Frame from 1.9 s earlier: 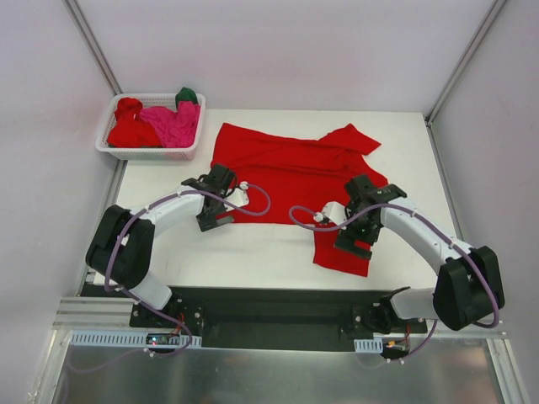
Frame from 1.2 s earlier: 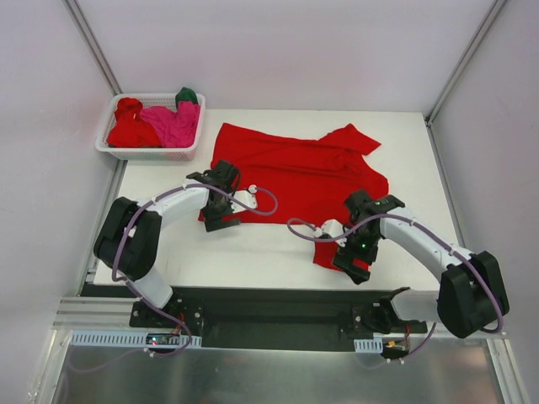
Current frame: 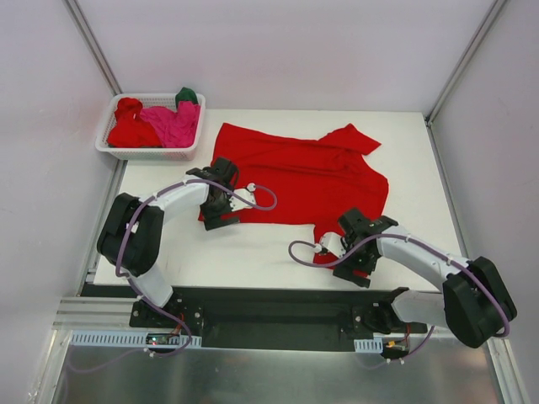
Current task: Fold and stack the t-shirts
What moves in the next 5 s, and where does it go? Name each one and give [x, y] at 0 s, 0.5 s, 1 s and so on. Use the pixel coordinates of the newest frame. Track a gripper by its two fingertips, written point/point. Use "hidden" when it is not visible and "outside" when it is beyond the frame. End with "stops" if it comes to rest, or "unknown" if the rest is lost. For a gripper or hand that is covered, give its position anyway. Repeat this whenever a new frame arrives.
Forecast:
robot's left gripper: [207, 204]/[212, 227] [206, 211]/[210, 233] [206, 215]/[210, 233] [208, 227]/[208, 228] [207, 225]/[207, 226] [204, 214]/[208, 229] [205, 222]/[206, 226] [205, 222]/[206, 226] [205, 223]/[205, 225] [205, 223]/[205, 224] [203, 218]/[203, 219]
robot's right gripper: [359, 285]/[365, 261] [360, 283]/[364, 265] [361, 280]/[363, 268] [362, 274]/[362, 274] [361, 267]/[361, 267] [359, 277]/[364, 257] [359, 283]/[363, 264] [362, 279]/[365, 264] [362, 269]/[362, 269] [358, 263]/[358, 263] [359, 255]/[359, 255]

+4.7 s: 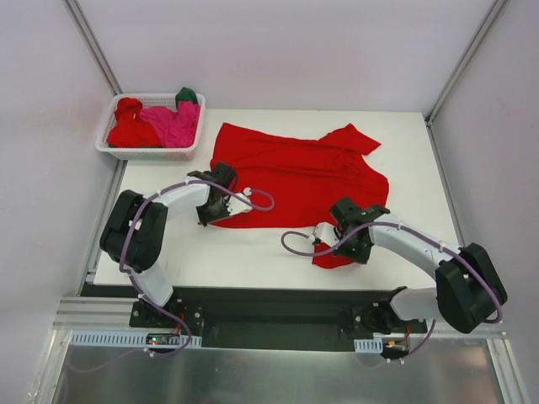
robot's left gripper: [205, 222]/[205, 223] [201, 221]/[201, 222] [201, 223]/[201, 224] [199, 218]/[199, 219] [192, 212]/[193, 213] [190, 213]/[190, 214] [190, 220]/[191, 221] [187, 221]/[187, 222] [194, 210]/[194, 211] [197, 195]/[197, 196] [193, 201]/[194, 202]
robot's right gripper: [358, 261]/[358, 261] [358, 253]/[358, 253] [368, 260]/[368, 260] [374, 256]/[374, 256] [381, 250]/[381, 250] [391, 248]/[391, 248] [403, 248]/[403, 248] [404, 247]/[404, 247] [404, 232]/[404, 232] [400, 224]/[400, 224] [389, 212]/[389, 212]

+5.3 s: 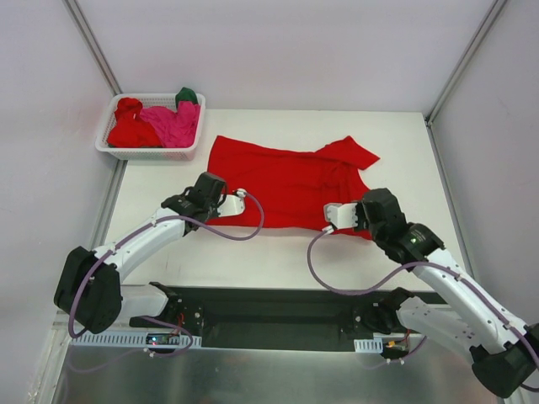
robot's left gripper: [191, 202]/[192, 203] [192, 202]/[193, 203] [193, 194]/[193, 195] [193, 196]/[193, 197] [194, 196]/[194, 197] [194, 199]/[194, 200] [199, 192]/[200, 193] [196, 192]/[196, 193] [191, 177]/[197, 204] [192, 194]/[199, 223] [204, 208]/[209, 235]
robot's right gripper: [376, 196]/[376, 196] [371, 182]/[371, 182] [365, 178]/[365, 178] [362, 169]/[362, 169] [354, 165]/[354, 165] [349, 171]/[349, 171] [345, 168]/[345, 168] [344, 165]/[344, 165] [348, 174]/[351, 147] [366, 203]/[371, 173] [362, 228]/[365, 201]

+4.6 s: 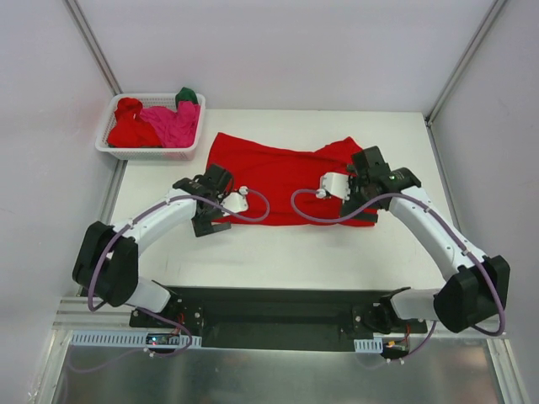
red t-shirt: [290, 183] [290, 183] [290, 183] [290, 183] [290, 183] [289, 184] [289, 185] [290, 194] [297, 204] [296, 209] [296, 210]
robot's left gripper: [193, 200]/[200, 229] [203, 206]/[208, 233] [198, 210]/[203, 236] [198, 210]/[205, 235] [196, 213]/[205, 238] [194, 217]/[201, 235] [196, 224]/[196, 225] [194, 232]/[194, 233] [202, 247]/[202, 248] [205, 257]/[205, 258] [201, 247]/[200, 273]
robot's right gripper: [365, 212]/[369, 183] [362, 229]/[365, 203] [367, 238]/[372, 215] [363, 238]/[372, 216] [361, 231]/[372, 211] [364, 227]/[369, 217] [366, 223]/[366, 223] [372, 232]/[372, 232] [380, 242]/[380, 242] [379, 237]/[379, 237] [376, 247]/[385, 223]

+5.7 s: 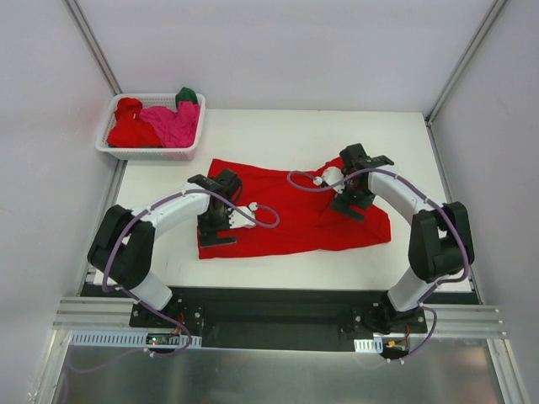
robot's right gripper: [358, 219]/[369, 196] [338, 226]/[350, 204] [343, 231]/[354, 212] [341, 229]/[351, 212] [341, 217]/[345, 210] [344, 213]/[346, 211] [347, 209]/[347, 209] [331, 193]/[331, 193] [318, 200]/[318, 200] [316, 209]/[324, 186] [338, 206]/[350, 183]

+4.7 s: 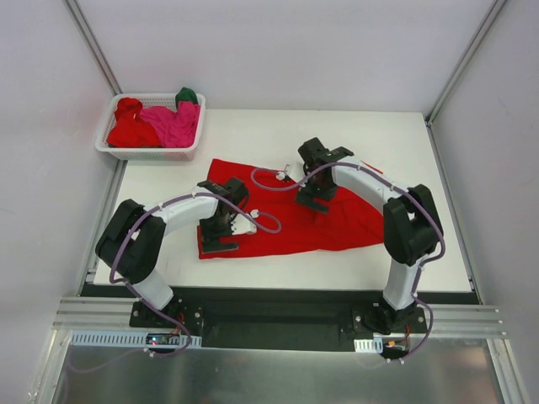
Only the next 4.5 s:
robot's left gripper: [203, 224]/[206, 252] [204, 224]/[206, 252] [203, 226]/[205, 254] [203, 226]/[205, 254] [205, 226]/[207, 254] [206, 224]/[207, 252] [211, 223]/[212, 251] [192, 218]/[201, 245] [187, 203]/[199, 229] [209, 217]/[217, 245]
robot's right gripper: [323, 211]/[332, 187] [338, 207]/[350, 185] [337, 206]/[345, 189] [338, 195]/[342, 187] [334, 185]/[335, 182] [329, 177]/[332, 172] [366, 198]/[376, 184] [374, 241]/[388, 222] [381, 240]/[397, 223] [379, 234]/[396, 218]

